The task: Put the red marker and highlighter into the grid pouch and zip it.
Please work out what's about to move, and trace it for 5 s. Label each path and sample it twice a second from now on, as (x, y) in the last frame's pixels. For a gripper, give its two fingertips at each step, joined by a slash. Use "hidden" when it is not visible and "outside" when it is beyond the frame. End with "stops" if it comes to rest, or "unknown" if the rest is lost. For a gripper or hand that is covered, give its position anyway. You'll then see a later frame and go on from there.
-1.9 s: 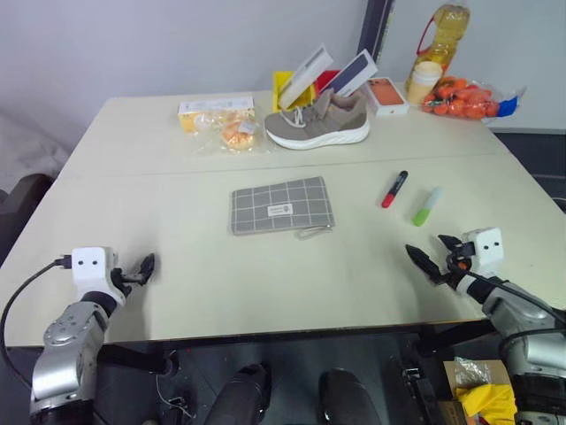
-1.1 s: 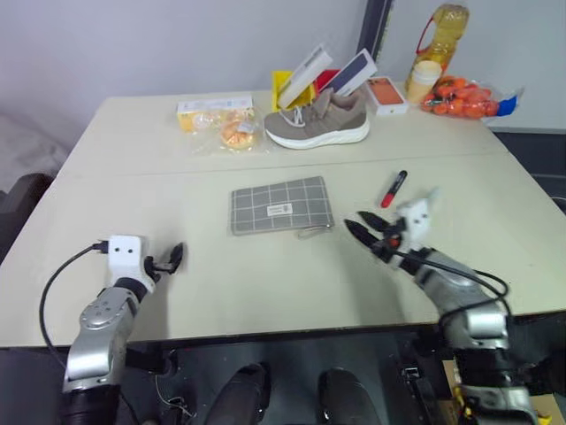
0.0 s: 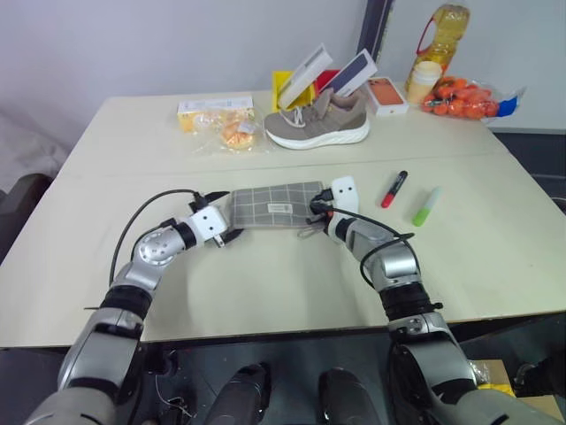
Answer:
gray grid pouch: (279, 205) (277, 202) (270, 196) (272, 195) (276, 197) (285, 200) (275, 196) (268, 192) (261, 188) (263, 185) (266, 182)
red and black marker: (394, 189) (390, 188) hidden (389, 188) (389, 188) (389, 188) (389, 188) (385, 186) (380, 183) (356, 185) (330, 192)
left gripper: (230, 192)/(244, 228) (250, 202)/(249, 214) (240, 209)/(239, 217) (238, 212)/(240, 219) (243, 214)/(245, 222) (254, 220)/(255, 225) (243, 216)/(245, 220) (238, 212)/(241, 217) (233, 208)/(237, 213) (235, 206)/(238, 211) (237, 203)/(240, 208)
right gripper: (310, 208)/(311, 202) (307, 210)/(309, 205) (320, 196)/(340, 186) (306, 206)/(334, 196) (310, 205)/(317, 202) (255, 228)/(259, 224) (278, 240)/(297, 218) (328, 214)/(341, 203) (378, 189)/(385, 188) (358, 193)/(365, 189) (336, 202)/(342, 195)

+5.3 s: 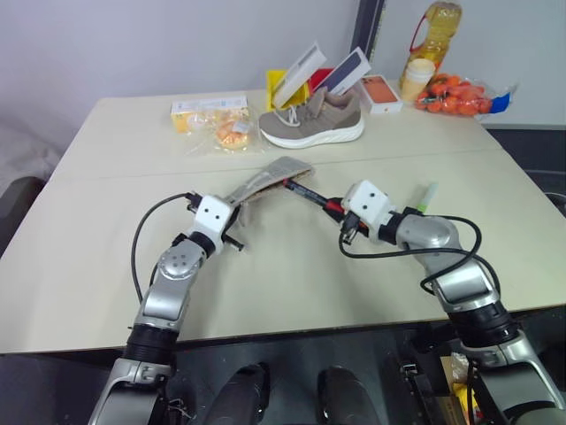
gray grid pouch: (268, 181) (282, 197) (294, 209) (292, 197) (289, 192) (287, 189) (285, 188) (299, 198) (306, 197) (317, 190) (330, 187)
red and black marker: (314, 197) (310, 208) (307, 216) (307, 205) hidden (297, 189) hidden hidden (319, 190) (326, 184) (335, 183)
green highlighter: (424, 202) (424, 202) (424, 202) hidden (426, 195) (373, 187) (333, 197) (321, 206) (311, 203) (317, 192) (326, 188)
left gripper: (238, 202)/(241, 206) (251, 211)/(253, 216) (264, 218)/(264, 224) (259, 210)/(261, 217) (258, 207)/(261, 213) (254, 203)/(256, 209) (251, 202)/(254, 207) (267, 208)/(269, 214) (274, 208)/(276, 214) (282, 200)/(284, 207) (292, 199)/(293, 205)
right gripper: (322, 208)/(329, 198) (314, 216)/(318, 207) (313, 216)/(318, 204) (362, 197)/(384, 175) (416, 202)/(434, 194) (379, 202)/(388, 194) (346, 213)/(352, 202) (339, 213)/(340, 203) (329, 217)/(331, 186) (306, 229)/(317, 199) (296, 220)/(305, 206)

